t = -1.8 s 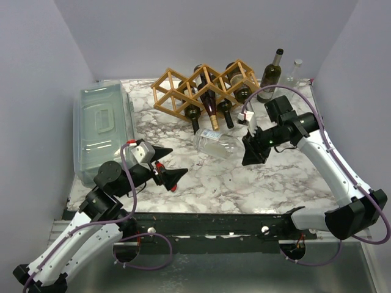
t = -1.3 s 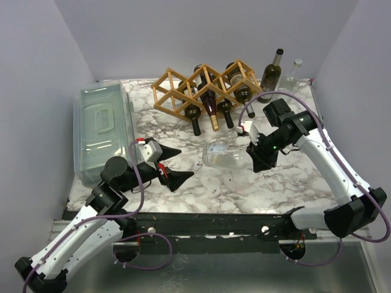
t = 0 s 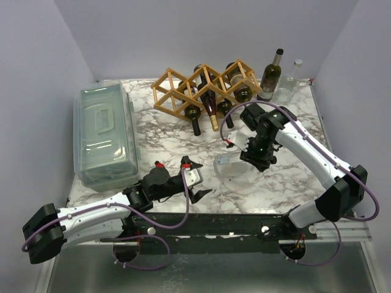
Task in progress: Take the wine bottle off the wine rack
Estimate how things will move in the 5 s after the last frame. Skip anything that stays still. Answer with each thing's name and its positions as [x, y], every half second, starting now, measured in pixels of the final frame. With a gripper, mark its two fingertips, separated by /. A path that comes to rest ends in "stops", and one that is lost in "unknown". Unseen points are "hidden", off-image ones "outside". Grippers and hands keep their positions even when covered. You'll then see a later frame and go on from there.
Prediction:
robot's left gripper: [203, 167]/[212, 189] [209, 165]/[217, 187] [215, 165]/[223, 186] [219, 161]/[228, 181] [225, 156]/[235, 175] [227, 154]/[237, 173] [228, 155]/[237, 174] [225, 158]/[235, 176] stops
robot's right gripper: [261, 170]/[262, 162] [257, 170]/[258, 161] [256, 170]/[257, 161] [254, 170]/[255, 162] [254, 169]/[255, 161] [254, 168]/[256, 160] [254, 168]/[256, 160] [247, 173]/[250, 159] [236, 170]/[241, 153] [218, 159]/[225, 141] [237, 142]/[248, 126]

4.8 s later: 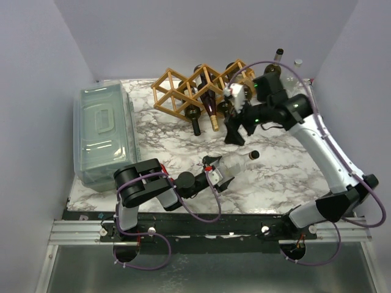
clear glass bottle with black cap: [232, 165] [232, 165] [232, 165] [232, 165] [234, 165] [244, 157] [266, 140] [282, 118] [293, 105] [297, 102] [301, 101]
robot's left gripper: [223, 159]/[234, 177] [222, 159]/[233, 177] [222, 159]/[233, 177] [222, 159]/[233, 177] [218, 163]/[230, 182] [215, 171]/[226, 190] [216, 169]/[227, 188] [212, 172]/[223, 190] [206, 172]/[218, 190] [204, 173]/[216, 191] [202, 173]/[215, 190]
robot's right gripper: [225, 141]/[235, 124] [241, 153]/[253, 138] [244, 161]/[253, 148] [246, 156]/[250, 151] [245, 154]/[248, 150] [250, 143]/[255, 138] [269, 124]/[274, 121] [284, 102]/[289, 98] [294, 89]/[300, 86] [301, 84]/[307, 82] [305, 82]/[312, 80]

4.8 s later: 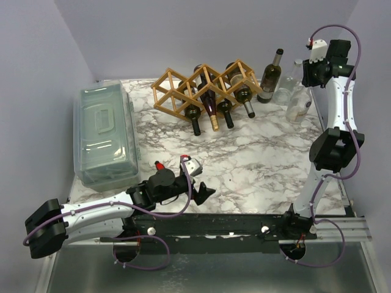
robot's left gripper: [203, 173]/[215, 190] [202, 172]/[215, 189] [200, 169]/[214, 186] [198, 168]/[212, 185] [194, 168]/[208, 184] [192, 164]/[207, 177] [183, 153]/[198, 161] [182, 152]/[198, 156] [185, 145]/[205, 144] [185, 139]/[206, 136] [184, 135]/[202, 132]
robot's right gripper: [304, 82]/[311, 81] [304, 81]/[311, 79] [304, 80]/[310, 79] [303, 80]/[309, 79] [298, 80]/[308, 78] [295, 74]/[314, 71] [292, 71]/[313, 64] [269, 120]/[281, 113] [262, 137]/[270, 130] [263, 135]/[273, 129] [259, 136]/[270, 129]

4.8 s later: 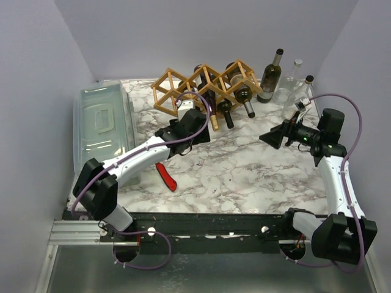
dark green wine bottle with white label: [191, 105] [191, 105] [191, 105] [191, 105] [191, 105] [190, 104] [190, 104] [190, 104] [191, 108] [191, 112] [192, 117]
robot's left gripper: [186, 137]/[205, 134] [185, 131]/[203, 128] [188, 126]/[202, 123] [189, 127]/[201, 124] [192, 125]/[201, 123] [193, 126]/[202, 123] [193, 126]/[199, 124] [193, 126]/[198, 124] [191, 129]/[196, 128] [189, 134]/[195, 133] [189, 139]/[194, 138]

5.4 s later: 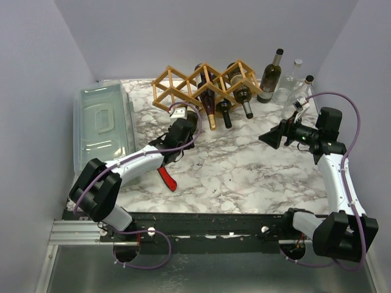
robot's left gripper: [186, 139]/[192, 139] [185, 141]/[190, 140] [183, 142]/[189, 142] [182, 144]/[187, 144] [184, 147]/[189, 147] [189, 147]/[194, 146] [189, 146]/[195, 145] [190, 143]/[195, 142] [191, 142]/[196, 142] stops

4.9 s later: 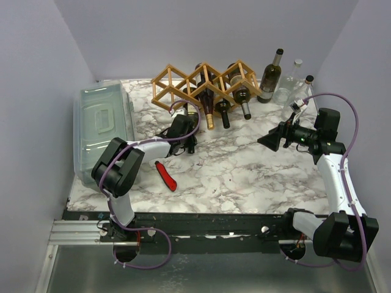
dark green wine bottle with white label: [192, 118] [192, 117] [192, 117] [191, 123] [189, 124] [188, 126] [190, 133] [193, 139] [196, 147] [205, 156] [213, 162]
robot's left gripper: [189, 141]/[195, 140] [190, 139]/[197, 137] [192, 138]/[196, 137] [188, 142]/[192, 141] [185, 142]/[189, 142] [183, 146]/[187, 145] [185, 150]/[189, 150] [185, 156]/[189, 155] [186, 163]/[190, 163] [189, 171]/[193, 171] [203, 176]/[207, 177]
robot's right gripper: [259, 139]/[269, 132] [259, 139]/[269, 131] [259, 139]/[269, 131] [259, 139]/[269, 131] [259, 139]/[269, 131] [259, 139]/[269, 131] [259, 139]/[269, 131] [258, 139]/[269, 131] [254, 148]/[262, 136] [250, 166]/[249, 143] [235, 181]/[225, 158]

